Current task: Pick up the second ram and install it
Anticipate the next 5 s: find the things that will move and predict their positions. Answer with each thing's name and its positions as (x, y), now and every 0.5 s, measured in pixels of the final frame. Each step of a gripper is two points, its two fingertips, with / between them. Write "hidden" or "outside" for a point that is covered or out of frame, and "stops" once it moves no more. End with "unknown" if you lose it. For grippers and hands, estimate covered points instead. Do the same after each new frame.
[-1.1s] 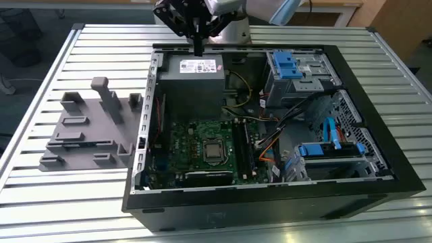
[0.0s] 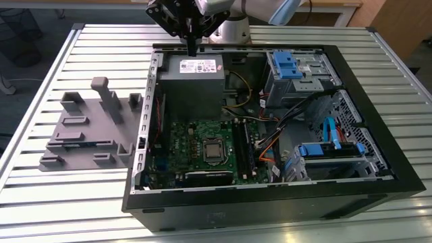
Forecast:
gripper: (193, 55)/(193, 55) (191, 55)/(191, 55) (191, 55)/(190, 55) (190, 55)/(189, 55) (189, 55)/(189, 55) (179, 55)/(179, 55) (177, 55)/(176, 55) stops

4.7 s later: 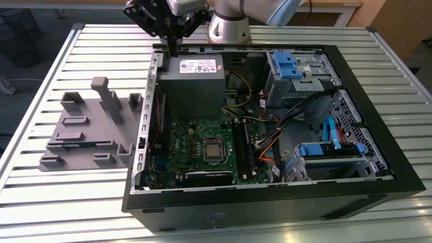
gripper: (174, 55)/(174, 55) (173, 55)/(173, 55) (172, 55)/(172, 55) (171, 55)/(171, 55) (171, 55)/(170, 55) (170, 55)/(170, 55) (169, 55)/(169, 55) (168, 55)/(168, 55) (166, 55)/(165, 55) stops

